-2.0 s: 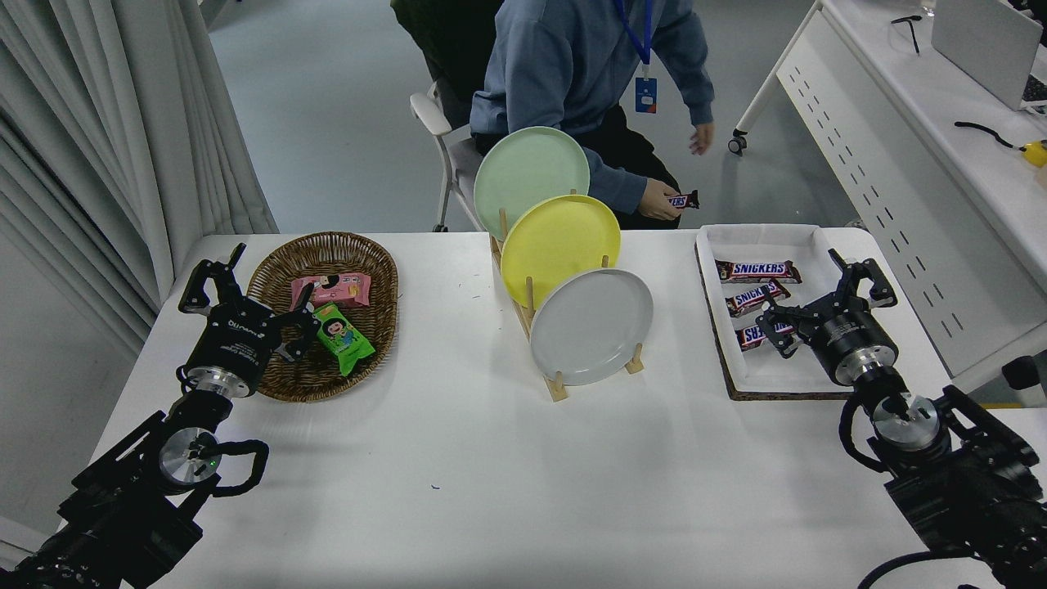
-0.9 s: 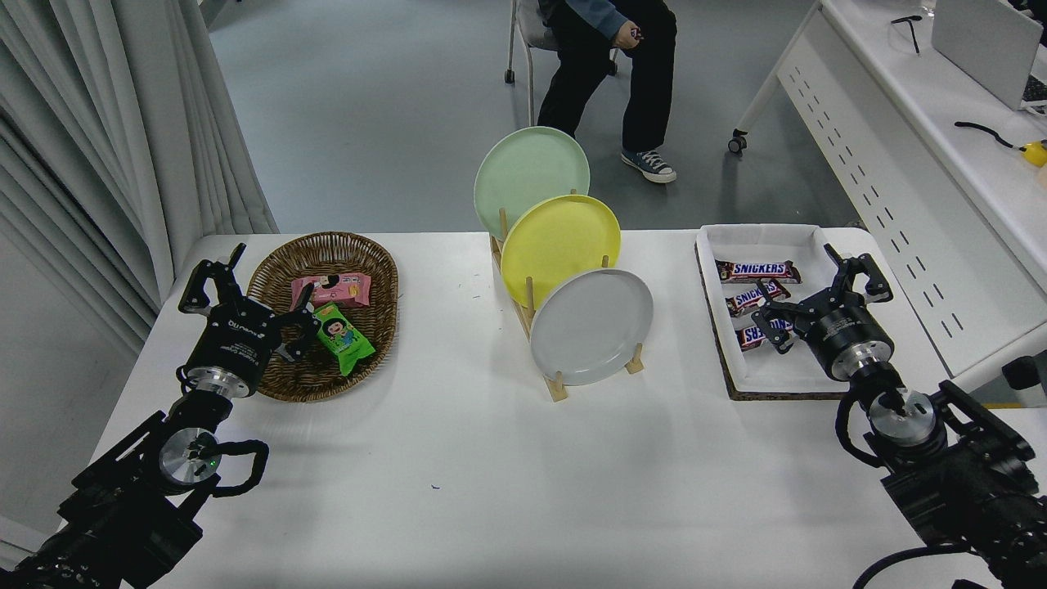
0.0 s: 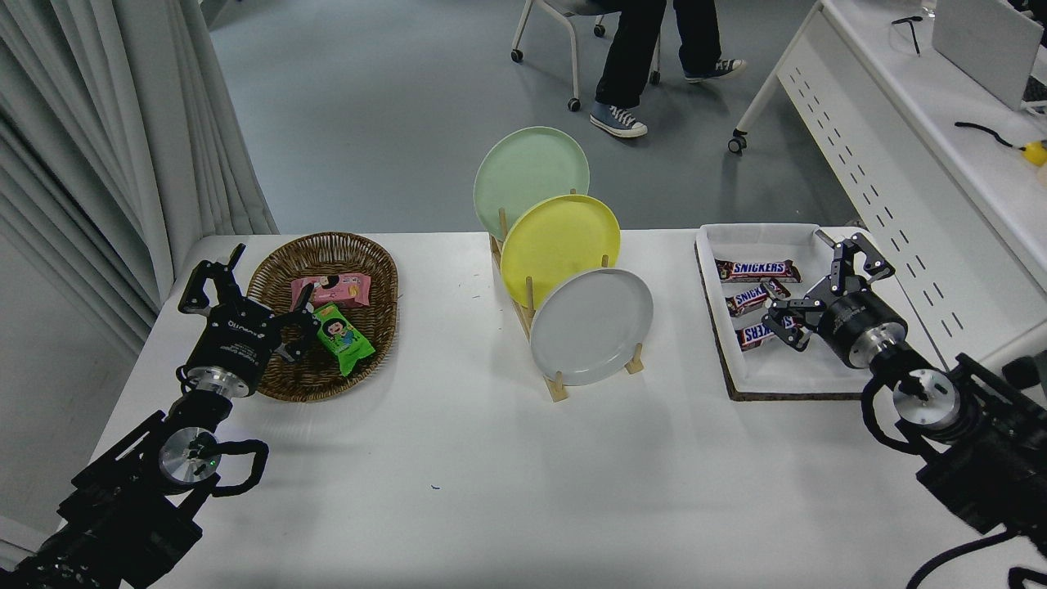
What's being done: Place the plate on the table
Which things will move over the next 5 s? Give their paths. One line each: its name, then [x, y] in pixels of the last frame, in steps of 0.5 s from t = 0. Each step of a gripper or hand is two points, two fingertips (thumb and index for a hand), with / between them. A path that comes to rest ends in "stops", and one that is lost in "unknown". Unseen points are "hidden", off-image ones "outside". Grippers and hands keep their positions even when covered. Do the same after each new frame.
robot's right gripper: [825, 236]/[774, 283] [788, 230]/[772, 294] [749, 214]/[733, 281] [677, 225]/[663, 292] [618, 221]/[609, 289] [605, 217]/[600, 285] [597, 220]/[597, 272] [593, 241]/[594, 268] [591, 252]/[593, 274] [593, 255]/[594, 269] [594, 253]/[595, 265]

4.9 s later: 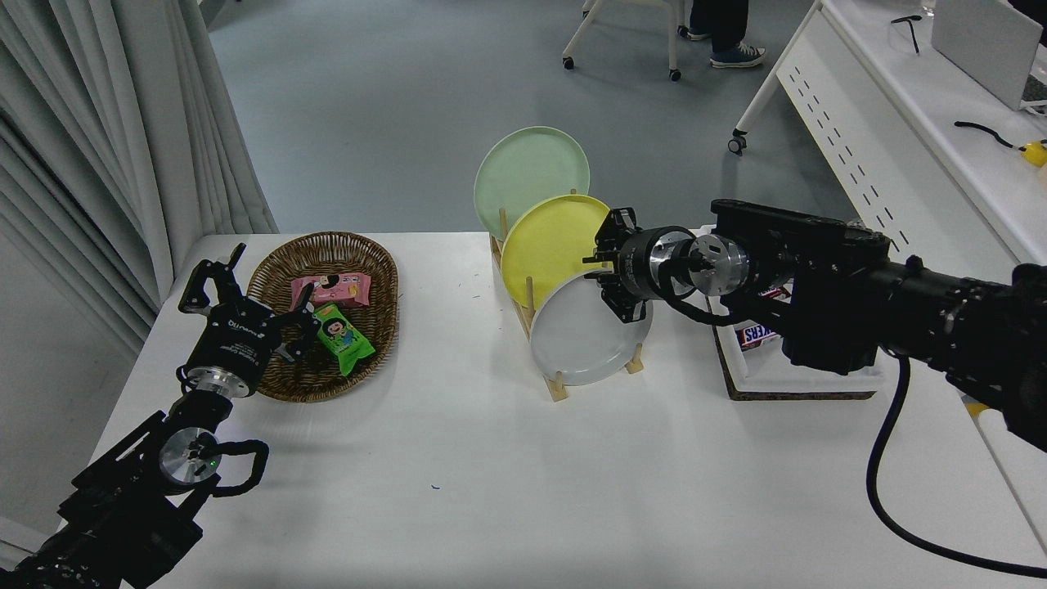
grey plate: [591, 326] [591, 326] [591, 327] [613, 263] [578, 193] [568, 219] [510, 332] [480, 424] [491, 467] [503, 480] [511, 488]
left hand: outside outside outside outside outside outside outside [543, 9]/[548, 19] [536, 52]/[543, 69] [548, 85]/[558, 98] [553, 81]/[565, 84]
right hand: outside outside outside outside outside outside outside [572, 13]/[572, 30] [561, 47]/[550, 70] [579, 73]/[562, 103] [589, 78]/[562, 110]
robot's right gripper: [594, 254]/[595, 266] [594, 255]/[595, 261] [596, 260]/[596, 260] [622, 188]/[622, 188] [606, 116]/[606, 116] [612, 140]/[612, 140] [548, 249]/[548, 249] [528, 376]/[528, 376] [543, 411]/[543, 411] [554, 430]/[554, 430] [566, 439]/[566, 439]

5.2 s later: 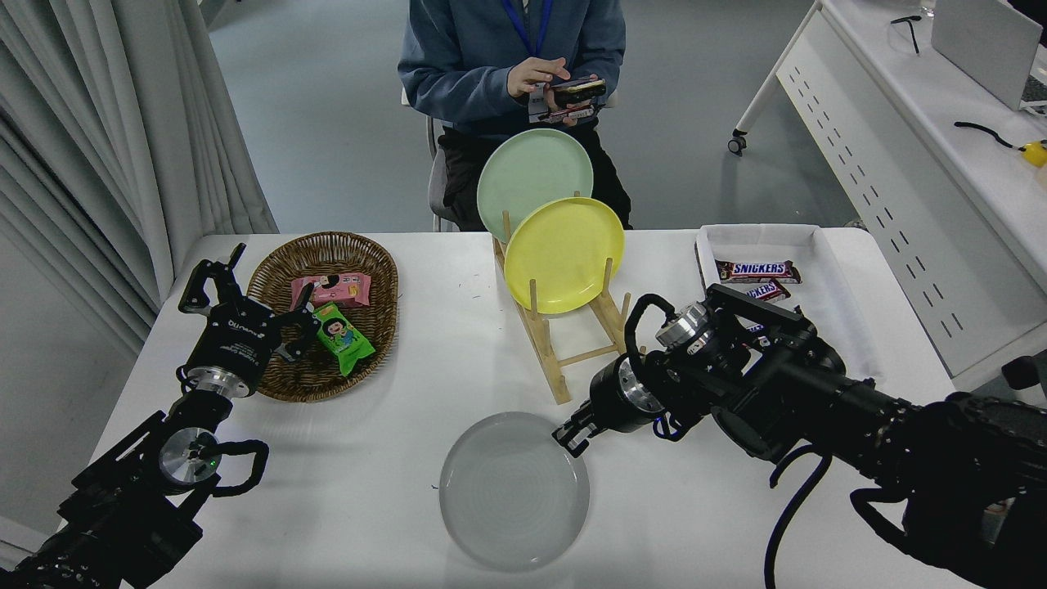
robot's right gripper: [567, 442]/[567, 442] [568, 445]/[568, 445] [591, 420]/[553, 461] [568, 406]/[534, 453] [534, 294]/[505, 353] [627, 191]/[577, 241] [732, 187]/[672, 226] [773, 235]/[711, 267] [771, 248]/[713, 284] [773, 263]/[716, 300] [800, 247]/[737, 280]

